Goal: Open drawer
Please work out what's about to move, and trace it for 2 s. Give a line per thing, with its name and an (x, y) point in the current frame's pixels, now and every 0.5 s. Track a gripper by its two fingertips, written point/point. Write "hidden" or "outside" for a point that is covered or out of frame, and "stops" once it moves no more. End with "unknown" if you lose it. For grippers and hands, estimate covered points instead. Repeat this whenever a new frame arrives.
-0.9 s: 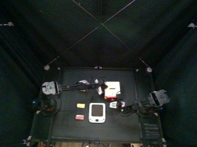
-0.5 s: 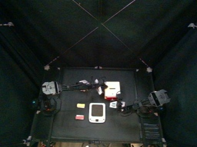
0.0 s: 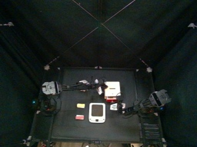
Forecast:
small red-fronted drawer: (111, 95) (112, 98) (112, 100) stops
robot's right gripper: (110, 104)/(114, 103) (110, 107)/(114, 106) (110, 108)/(114, 108) stops

